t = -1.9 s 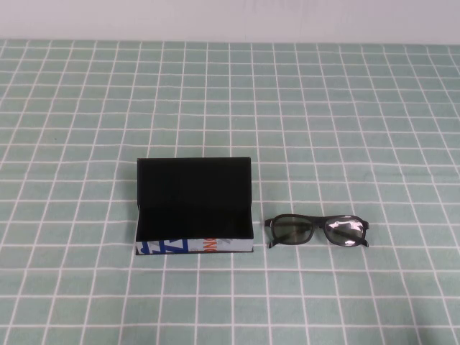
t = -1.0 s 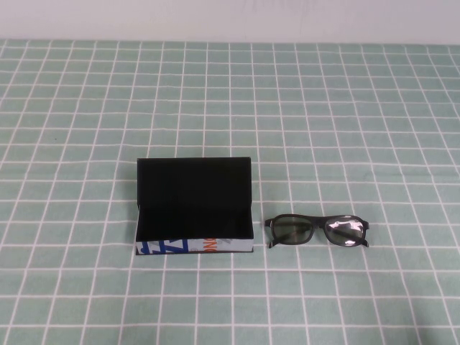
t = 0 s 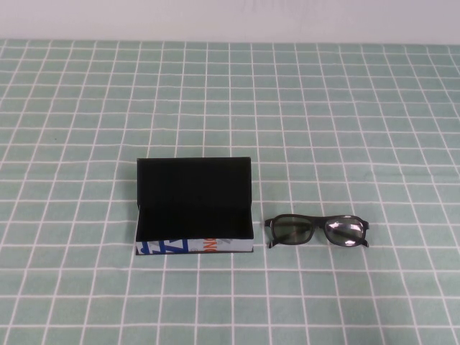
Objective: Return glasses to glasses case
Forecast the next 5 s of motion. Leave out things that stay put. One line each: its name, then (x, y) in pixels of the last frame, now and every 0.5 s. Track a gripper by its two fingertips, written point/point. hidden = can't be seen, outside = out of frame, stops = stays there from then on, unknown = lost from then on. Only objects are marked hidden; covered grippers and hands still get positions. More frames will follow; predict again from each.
black sunglasses: (317, 230) (317, 230) (317, 230) (317, 230) (317, 230) (317, 230) (317, 230) (317, 230) (314, 227) (297, 212) (281, 198)
robot's left gripper: outside outside outside outside (12, 156)/(12, 156) (83, 166)/(83, 166) (106, 215)/(106, 215) (109, 209)/(109, 209) (110, 204)/(110, 204) stops
robot's right gripper: outside outside outside outside outside (388, 141)/(389, 140) (318, 207)/(325, 190) (316, 223)/(319, 206) (311, 228)/(314, 210) (312, 232)/(313, 228) (310, 218)/(310, 217)

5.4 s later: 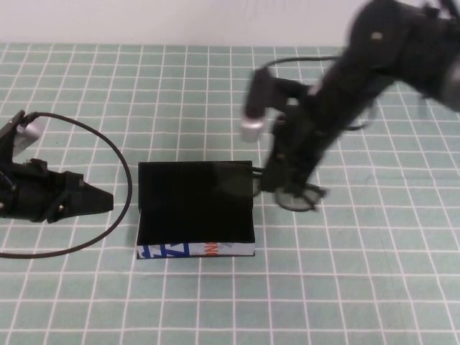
black sunglasses: (268, 186) (242, 201) (215, 215) (199, 224) (199, 228) (199, 233) (199, 233) (199, 233) (199, 234) (196, 237) (195, 238)
black glasses case: (195, 209) (196, 211) (197, 212) (197, 213) (197, 213) (197, 213) (197, 213) (197, 213) (197, 214) (197, 218) (196, 222)
robot's left gripper: (110, 204)/(110, 204) (110, 204)/(110, 204) (110, 204)/(110, 204) (110, 204)/(110, 204) (110, 204)/(110, 204) (157, 235)/(157, 235) (202, 253)/(202, 253) (198, 266)/(198, 266) (194, 257)/(194, 257) stops
robot's right gripper: (264, 184)/(265, 183) (198, 211)/(198, 210) (196, 216)/(196, 215) (192, 213)/(192, 212) (191, 214)/(191, 208) (194, 176)/(194, 175) (211, 117)/(212, 117) (215, 144)/(215, 144) (218, 149)/(218, 148) (214, 164)/(214, 164) (208, 184)/(208, 184)

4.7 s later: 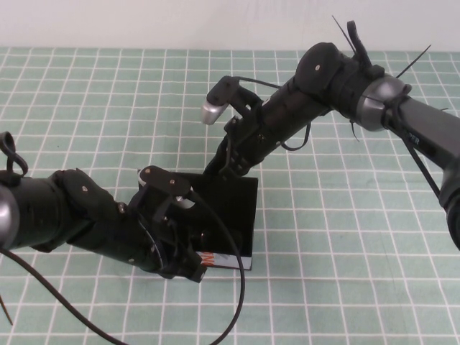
black glasses case: (196, 220) (196, 224) (193, 228) stops
robot's left gripper: (195, 257)/(195, 257) (195, 256)/(195, 256) (194, 256)/(194, 256) (195, 258)/(195, 258) (191, 217)/(191, 217) (68, 168)/(68, 168) (51, 175)/(51, 175) (22, 173)/(22, 173) outside (6, 166)/(6, 166) (7, 166)/(7, 166)
robot's right gripper: (208, 171)/(208, 171) (208, 184)/(208, 184) (191, 197)/(191, 197) (195, 199)/(195, 199) (192, 176)/(192, 176) (182, 222)/(182, 222) (188, 239)/(188, 239) (212, 166)/(212, 166) outside outside outside

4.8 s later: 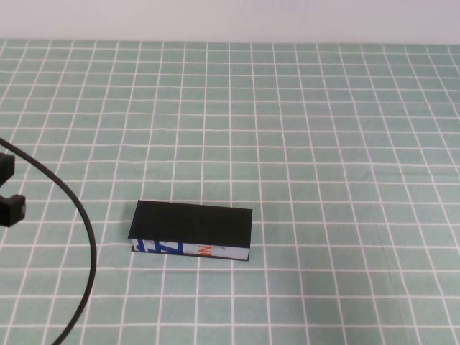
robot's left gripper: (6, 166)/(6, 166) (8, 171)/(8, 171) (8, 171)/(8, 171) outside outside outside stops

